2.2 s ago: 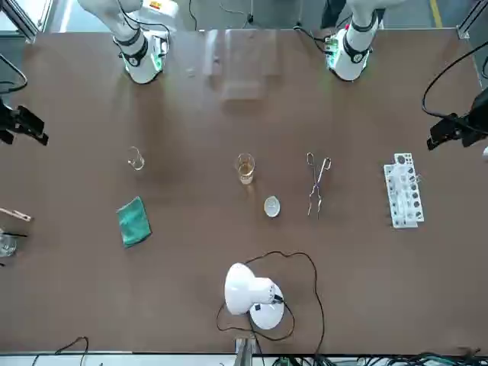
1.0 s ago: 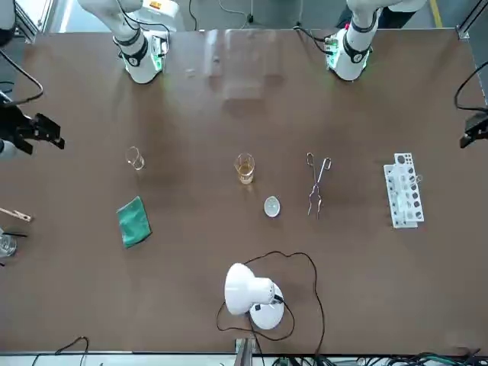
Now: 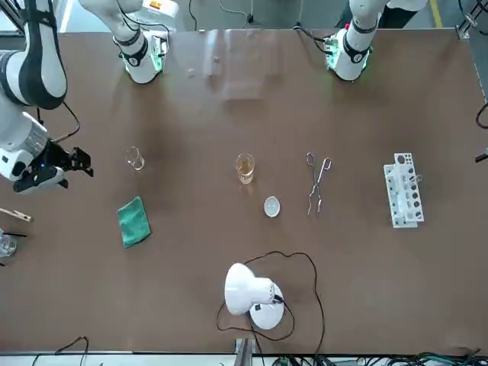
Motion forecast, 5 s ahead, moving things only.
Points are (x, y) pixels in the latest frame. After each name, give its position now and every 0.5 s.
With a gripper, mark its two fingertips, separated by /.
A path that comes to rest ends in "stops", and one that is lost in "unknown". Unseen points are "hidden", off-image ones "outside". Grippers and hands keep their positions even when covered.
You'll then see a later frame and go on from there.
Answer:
left gripper: (92, 175)/(66, 187) (97, 172)/(73, 189) (95, 169)/(75, 191) (107, 166)/(93, 191) (112, 159)/(102, 186) (118, 153)/(111, 180) (123, 150)/(118, 176) (126, 148)/(123, 174) (129, 146)/(127, 172) (132, 145)/(130, 171) (133, 146)/(131, 172)
right gripper: (476, 160)/(486, 187) (450, 169)/(460, 202) (426, 169)/(435, 200) (408, 168)/(413, 196) (405, 169)/(409, 194) (405, 174)/(409, 195) (406, 176)/(410, 194) (406, 178)/(410, 192) (406, 180)/(409, 191) stops

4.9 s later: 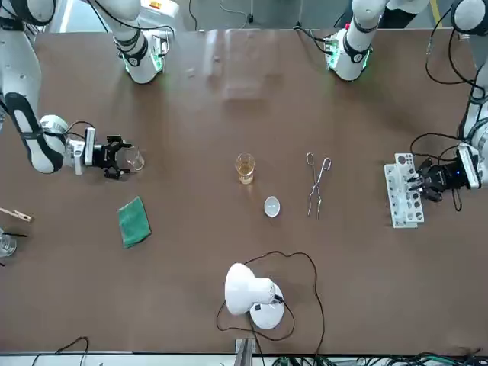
small clear glass beaker: (135, 158) (135, 158) (135, 158) (135, 158) (135, 158) (135, 156) (135, 157) (139, 158) (148, 161) (158, 159) (168, 156)
glass test tube: (412, 182) (413, 181) (414, 180) (416, 178) (415, 177) (401, 174) (381, 180) (356, 186) (318, 187) (290, 184) (271, 179)
left gripper: (133, 146)/(130, 172) (138, 146)/(136, 171) (141, 146)/(140, 170) (142, 146)/(141, 170) (144, 147)/(143, 169) (144, 150)/(144, 167) (144, 151)/(144, 165) (148, 154)/(148, 167) (157, 156)/(157, 169) (168, 155)/(167, 168) (178, 152)/(177, 165)
right gripper: (407, 181)/(409, 188) (408, 176)/(411, 185) (409, 173)/(412, 181) (413, 171)/(416, 179) (415, 167)/(417, 175) (400, 162)/(402, 170) (378, 167)/(379, 175) (349, 175)/(349, 183) (313, 181)/(313, 188) (284, 179)/(285, 187) (267, 175)/(268, 183)

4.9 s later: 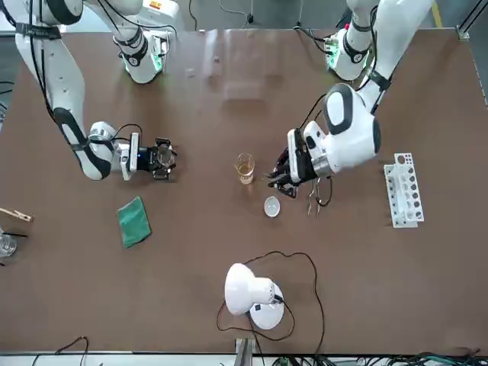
small clear glass beaker: (165, 156) (177, 157) (189, 157) (198, 157) stops
glass test tube: (271, 180) (271, 176) (270, 172) (270, 169) (272, 165) (271, 161) stops
left gripper: (176, 153)/(175, 165) (188, 152)/(186, 165) (200, 152)/(198, 165) (210, 152)/(208, 165) stops
right gripper: (268, 176)/(269, 184) (264, 172)/(265, 179) (259, 168)/(261, 175) (256, 165)/(258, 171) (259, 162)/(261, 169) stops

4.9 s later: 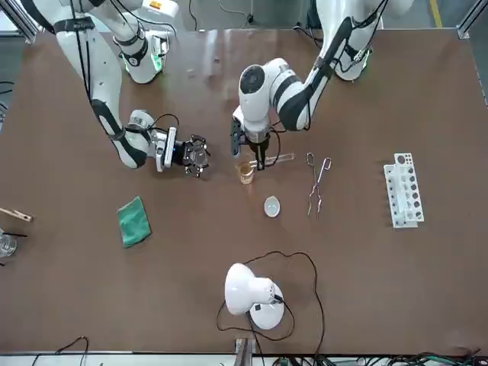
small clear glass beaker: (198, 157) (198, 157) (198, 157) (200, 157) (204, 155) (214, 150) (223, 145) (232, 140) (238, 139) (240, 139) (243, 139)
glass test tube: (272, 159) (271, 159) (271, 159) (275, 167) (297, 185) (341, 212) (370, 213) (392, 204) (403, 189) (418, 177) (420, 178)
left gripper: (210, 153)/(208, 166) (210, 153)/(208, 166) (210, 153)/(208, 166) (211, 152)/(209, 166) (216, 150)/(213, 164) (225, 146)/(222, 159) (234, 141)/(231, 154) (242, 135)/(239, 149) (248, 133)/(244, 147) (251, 132)/(247, 146) (253, 132)/(249, 146)
right gripper: (261, 159)/(261, 166) (258, 159)/(258, 166) (256, 159)/(257, 167) (262, 167)/(263, 175) (284, 184)/(285, 192) (327, 210)/(329, 217) (358, 209)/(360, 218) (386, 200)/(387, 208) (399, 182)/(399, 190) (416, 167)/(417, 175) (420, 168)/(422, 176)

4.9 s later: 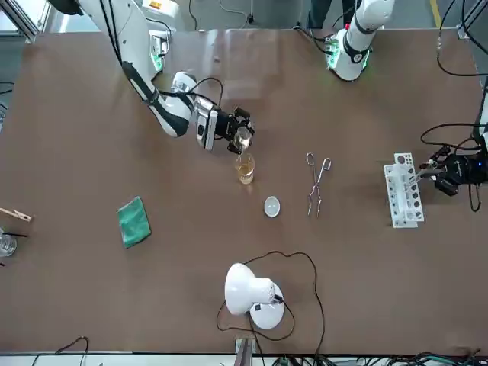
small clear glass beaker: (242, 139) (243, 141) (246, 142) (246, 142) (246, 143) (246, 144) (245, 145) (243, 146) (242, 147) stops
glass test tube: (419, 177) (420, 181) (419, 180) (416, 179) (414, 180) stops
right gripper: (419, 167)/(422, 175) (422, 172)/(425, 179) (419, 172)/(421, 179) (416, 170)/(418, 178) (413, 171)/(415, 179) (410, 173)/(412, 181) (409, 176)/(411, 185) (407, 178)/(410, 186) (406, 179)/(408, 187) (405, 175)/(409, 193) (409, 171)/(419, 198)

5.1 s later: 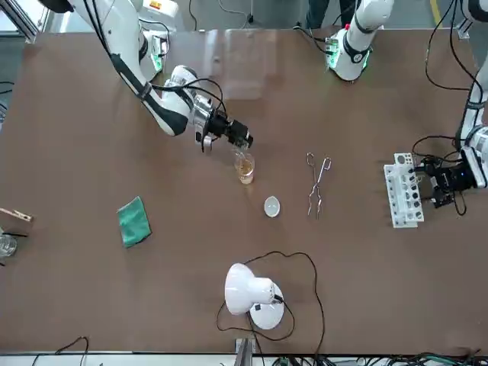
small clear glass beaker: (240, 149) (240, 149) (241, 148) (241, 148) (242, 148) (242, 149) (242, 149) (242, 151) (241, 153) (236, 157) (232, 161)
left gripper: (252, 140)/(247, 148) (252, 141)/(247, 148) (253, 141)/(248, 147) (253, 141)/(249, 146) (254, 141)/(249, 146) (254, 141)/(250, 146) (254, 142)/(250, 146) (253, 143)/(249, 149) (252, 143)/(247, 152) (248, 149)/(242, 158) (244, 153)/(238, 163)
right gripper: (409, 171)/(421, 199) (434, 159)/(442, 190) (445, 147)/(453, 183) (443, 144)/(453, 181) (432, 146)/(447, 182) (421, 148)/(440, 183) (411, 150)/(435, 182) (405, 151)/(433, 174) (405, 149)/(438, 159) (412, 144)/(447, 151) (417, 140)/(453, 146)

